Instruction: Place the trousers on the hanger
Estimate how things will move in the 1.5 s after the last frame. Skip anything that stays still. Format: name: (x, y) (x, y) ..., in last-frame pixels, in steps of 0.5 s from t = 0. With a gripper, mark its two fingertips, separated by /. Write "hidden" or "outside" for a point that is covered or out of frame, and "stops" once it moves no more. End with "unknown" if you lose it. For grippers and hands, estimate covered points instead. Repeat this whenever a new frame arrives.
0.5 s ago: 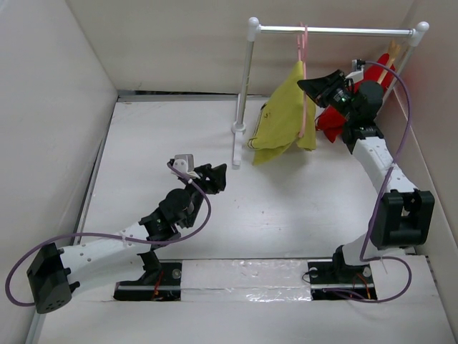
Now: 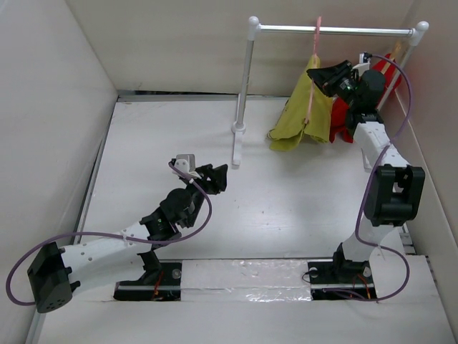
robot's right gripper: (308, 71)/(309, 72) (312, 76)/(314, 82) (320, 89)/(333, 93) (297, 173)/(312, 168)

